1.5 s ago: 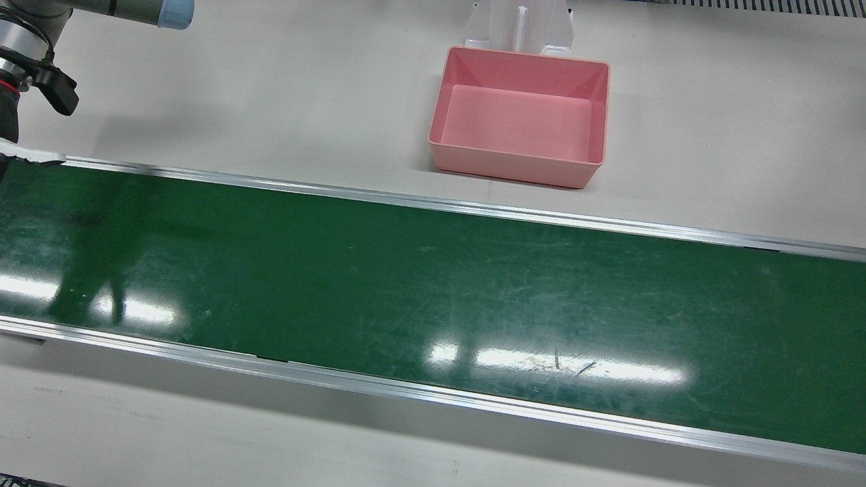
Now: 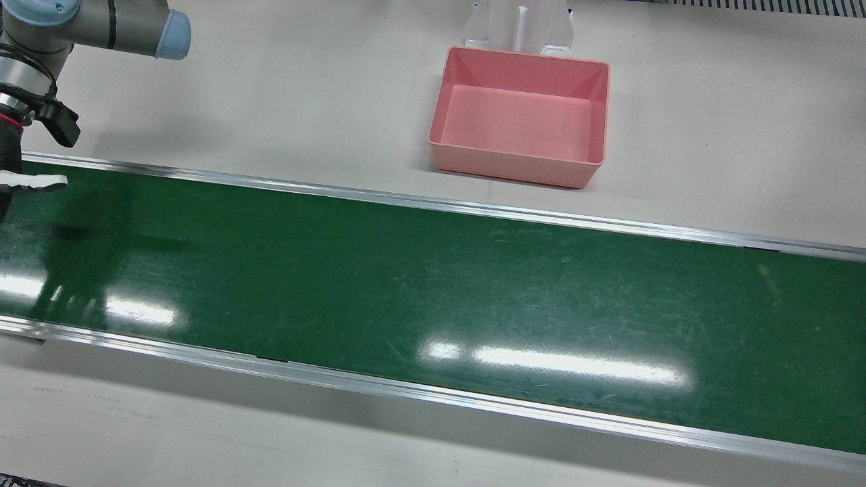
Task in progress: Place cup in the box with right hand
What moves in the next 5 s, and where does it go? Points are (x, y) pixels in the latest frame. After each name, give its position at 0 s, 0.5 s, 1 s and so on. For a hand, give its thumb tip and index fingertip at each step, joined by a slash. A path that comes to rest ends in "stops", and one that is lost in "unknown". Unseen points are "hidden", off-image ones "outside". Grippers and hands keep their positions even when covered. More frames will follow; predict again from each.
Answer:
light blue plastic cup: hidden hidden (700, 330) (625, 319) (517, 304) (409, 288) (309, 274) (215, 262) (133, 250) (64, 239) (50, 216)
white five-fingered robot hand: (66, 181)/(0, 277) (54, 187)/(0, 281) (42, 192)/(0, 285) (45, 193)/(0, 287) (55, 193)/(0, 287) (64, 193)/(0, 287) (65, 189)/(0, 282) (68, 184)/(2, 279) (82, 190)/(9, 286) (89, 201)/(17, 290) (110, 194)/(47, 268)

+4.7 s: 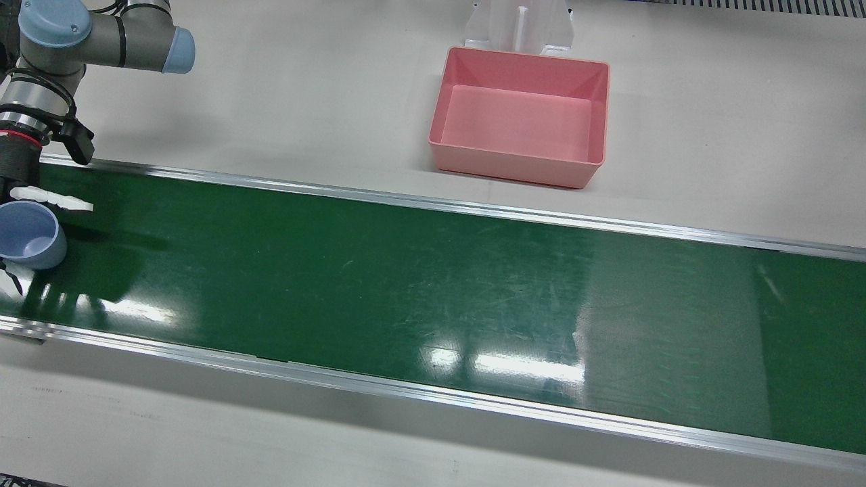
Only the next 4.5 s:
light blue plastic cup: (30, 234) (70, 199) (110, 164) (186, 125) (308, 83) (429, 40) (491, 44) (477, 107) stops
white five-fingered robot hand: (92, 207)/(22, 292) (129, 181)/(72, 244) (165, 156)/(122, 197) (237, 124)/(209, 151) (352, 85)/(341, 108) (467, 46)/(473, 66) (536, 27)/(544, 53) (547, 34)/(538, 77) (524, 51)/(510, 94) (287, 88)/(225, 192)

